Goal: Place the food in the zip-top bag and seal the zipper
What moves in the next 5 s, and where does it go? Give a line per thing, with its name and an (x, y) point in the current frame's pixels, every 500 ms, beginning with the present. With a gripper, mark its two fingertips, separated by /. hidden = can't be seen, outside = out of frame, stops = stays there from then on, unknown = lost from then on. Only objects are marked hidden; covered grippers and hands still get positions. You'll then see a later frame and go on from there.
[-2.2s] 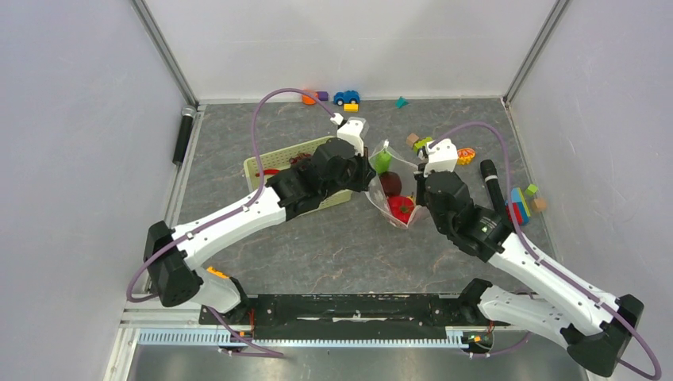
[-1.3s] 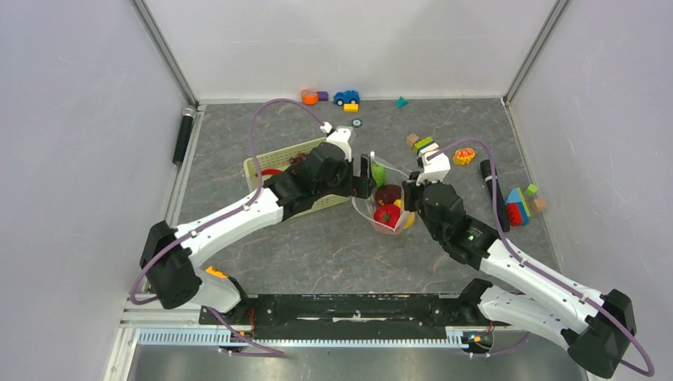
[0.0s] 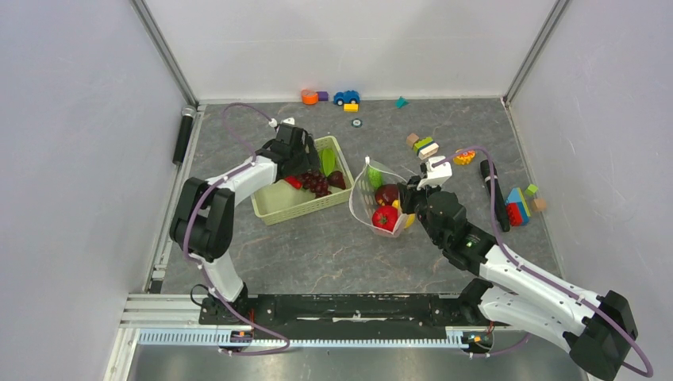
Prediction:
bunch of purple grapes: (312, 178) (311, 177) (316, 175) (322, 173) (335, 177) (375, 199) (376, 191) (373, 209) (375, 213) (378, 214) (381, 213)
robot's left gripper: (296, 171)/(319, 164) (306, 167)/(309, 166) (302, 168)/(302, 168) (301, 155)/(301, 155) (332, 161)/(332, 161) (379, 178)/(379, 178) (376, 174)/(376, 174) (371, 204)/(371, 204) (374, 225)/(374, 225) (383, 203)/(383, 203) (362, 189)/(382, 203)

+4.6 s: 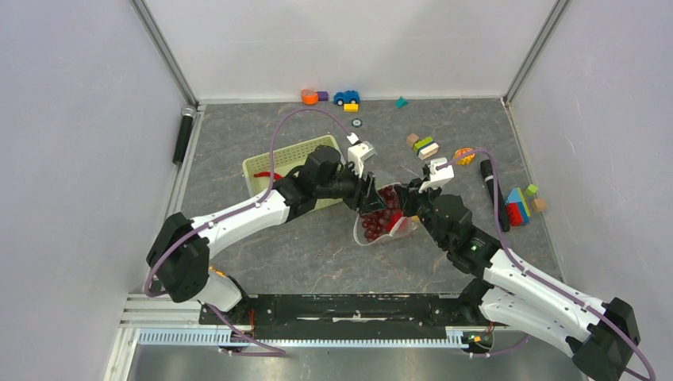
clear zip-top bag: (386, 208) (387, 208) (388, 208) (388, 206) (388, 204) (389, 200) (390, 200) (389, 217) (393, 221) (400, 217) (410, 200)
light green basket: (297, 177) (297, 177) (297, 177) (297, 177) (287, 178) (277, 180) stops
bunch of purple grapes: (380, 214) (382, 213) (384, 213) (384, 207) (384, 195) (385, 189) (386, 198) (391, 229) (402, 233) (408, 225) (410, 204)
green starfruit: hidden hidden (326, 160) (326, 160) hidden hidden hidden hidden hidden (311, 176) (313, 173)
red chili pepper: (277, 178) (278, 179) (279, 180) (278, 179) (269, 177) (260, 175) (260, 175) (260, 175) hidden hidden (266, 180)
red tomato: (394, 221) (395, 222) (396, 222) (398, 218) (391, 216) (383, 217) (385, 216) (397, 223) (406, 222) (410, 222) hidden
yellow fruit: hidden hidden hidden hidden hidden (392, 227) (399, 213) (405, 207) (403, 201) (401, 198) hidden
slim green vegetable: hidden hidden (370, 196) hidden hidden (359, 204) hidden (358, 209) (361, 220) (363, 226) hidden
robot's left gripper: (376, 196)/(386, 205) (355, 193)/(376, 206) (351, 230)/(366, 234) (369, 222)/(369, 222) (370, 179)/(370, 179) (371, 181)/(371, 181) (360, 177)/(386, 185) (321, 169)/(351, 172) (288, 175)/(315, 171) (296, 172)/(317, 168) (307, 171)/(319, 169)
robot's right gripper: (396, 184)/(398, 184) (396, 185)/(398, 184) (394, 185)/(397, 185) (395, 185)/(397, 185) (416, 184)/(419, 184) (427, 184)/(430, 184) (425, 184)/(428, 184) (425, 184)/(429, 185) (424, 186)/(427, 186) (423, 186)/(426, 186) (421, 153)/(421, 153)

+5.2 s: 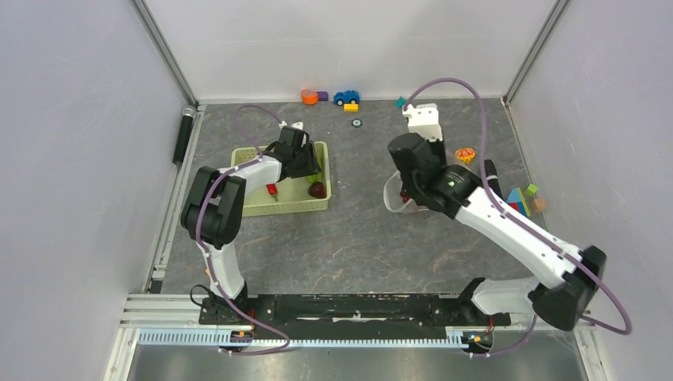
clear zip-top bag: (410, 189) (404, 196) (398, 203) (391, 209) (376, 218) (375, 219) (380, 216) stops
bunch of purple grapes: (408, 193) (399, 196) (390, 200) (381, 204) (365, 213) stops
green starfruit: (313, 172) (330, 183) (346, 194) (362, 205) (364, 207) (369, 212) (374, 213) stops
red tomato: hidden hidden hidden (399, 221) (383, 232) (382, 233) (388, 230) stops
yellow fruit: hidden hidden hidden (419, 221) (403, 231) (404, 232) (410, 227) stops
robot's left gripper: (308, 172)/(319, 170) (304, 169)/(315, 167) (313, 172)/(323, 172) (361, 208)/(367, 216) (363, 211)/(371, 218) (358, 205)/(375, 220) (325, 185)/(351, 194) (288, 183)/(315, 179) (292, 187)/(317, 180) (301, 194)/(323, 187) (310, 193)/(324, 189)
robot's right gripper: (438, 147)/(438, 147) (418, 173)/(418, 173) (391, 180)/(391, 180) (379, 187)/(379, 187) (372, 192)/(372, 192) (373, 192)/(373, 192) (383, 185)/(384, 185) (388, 183)/(388, 182) stops

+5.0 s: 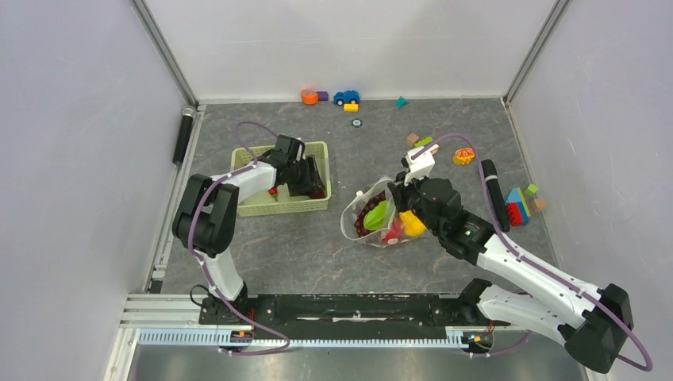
bunch of purple grapes: (369, 213) (369, 213) (371, 213) (371, 213) (374, 213) (374, 214) (373, 212) (372, 208) (371, 207) (368, 194) (380, 201)
green starfruit: (376, 216) (376, 216) (380, 215) (380, 215) (382, 215) (382, 215) (382, 213) (380, 213) (379, 212) (388, 206) (392, 218)
small dark red fig: (318, 192) (321, 192) (311, 178) (336, 192) (359, 214) (366, 225) (360, 226) (360, 225) (361, 223) (369, 207) (401, 220)
red tomato: (392, 229) (392, 229) (394, 230) (394, 231) (398, 228) (397, 229) (393, 229) (392, 228) (393, 228) (377, 228) (368, 228)
yellow fruit: (412, 223) (412, 223) (413, 222) (413, 222) (415, 220) (415, 222) (414, 224) (414, 224) (414, 223) (389, 239) (363, 244)
robot's left gripper: (310, 193)/(324, 189) (316, 194)/(327, 190) (305, 176)/(318, 172) (328, 183)/(339, 184) (365, 199)/(375, 209) (368, 201)/(381, 211) (364, 195)/(388, 214) (331, 196)/(359, 208) (341, 220)/(345, 221) (356, 193)/(356, 193) (373, 182)/(374, 182)
robot's right gripper: (389, 182)/(390, 182) (392, 181)/(393, 181) (395, 181)/(396, 180) (393, 181)/(394, 181) (389, 184)/(390, 183) (382, 188)/(383, 188) (382, 186)/(383, 186) (385, 184)/(386, 183) (385, 184)/(387, 183) (408, 180)/(410, 180) (422, 185)/(424, 185)

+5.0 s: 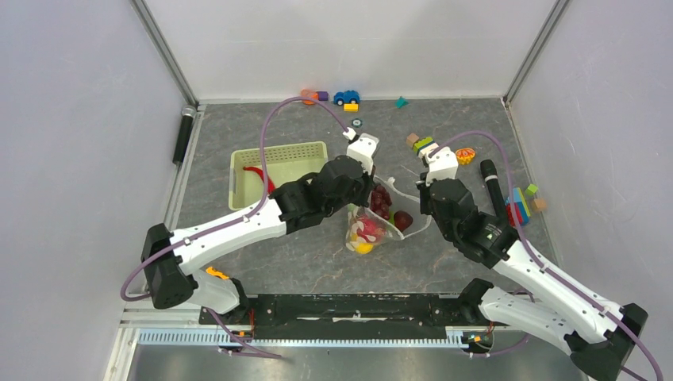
bunch of purple grapes: (381, 201) (381, 203) (381, 204) (387, 205) (391, 205) (391, 205) (391, 205) (391, 205) (392, 208) stops
green starfruit: (392, 218) hidden hidden hidden (369, 199) (369, 199) (369, 199) (369, 199) hidden hidden hidden
red chili pepper: (264, 179) (264, 179) (264, 179) (264, 179) (265, 180) (265, 180) (265, 180) (272, 180) (315, 188) (361, 196) (386, 200)
yellow fruit: (363, 244) (360, 243) (361, 244) (372, 244) (377, 244) stops
robot's left gripper: (373, 183)/(374, 183) (368, 182)/(368, 182) (369, 187)/(369, 187) (364, 188)/(369, 192) (325, 170)/(356, 180) (261, 174)/(288, 163) (260, 186)/(275, 178) (274, 181)/(277, 179) (297, 174)/(299, 173) (380, 210)/(381, 212) (382, 206)/(384, 207)
robot's right gripper: (422, 185)/(424, 185) (413, 185)/(423, 181) (390, 206)/(411, 184) (405, 184)/(405, 184) stops

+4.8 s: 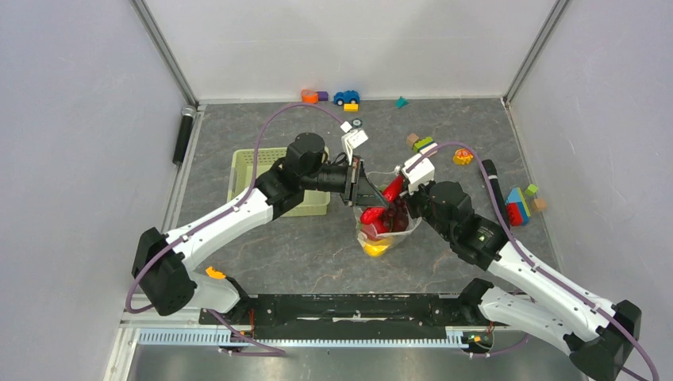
bunch of purple grapes: (393, 212) (395, 212) (394, 213) (393, 212) (389, 212) (388, 210) (387, 208) (388, 206) (383, 208) (377, 209) (374, 212)
red tomato: (374, 226) (375, 227) (375, 227) (371, 226) (369, 225) (371, 225) (377, 227) (383, 229) (387, 231) stops
yellow fruit: (376, 246) (377, 246) (377, 246) (376, 246) (375, 245) (379, 244) (388, 243) (398, 240) (400, 235) (401, 229) (401, 226)
robot's left gripper: (387, 203)/(388, 204) (374, 215)/(376, 216) (390, 195)/(392, 194) (387, 196)/(391, 196) (380, 196)/(402, 198) (309, 174)/(338, 174) (313, 193)/(341, 198) (360, 219)/(380, 235) (347, 213)/(369, 231) (306, 194)/(330, 212) (333, 193)/(346, 213)
robot's right gripper: (401, 187)/(402, 187) (401, 186)/(401, 186) (398, 188)/(398, 188) (394, 191)/(394, 190) (394, 188)/(395, 188) (397, 180)/(397, 180) (392, 177)/(392, 177) (375, 177)/(375, 177) (364, 183)/(364, 183) (359, 191)/(359, 191) (356, 195)/(356, 195)

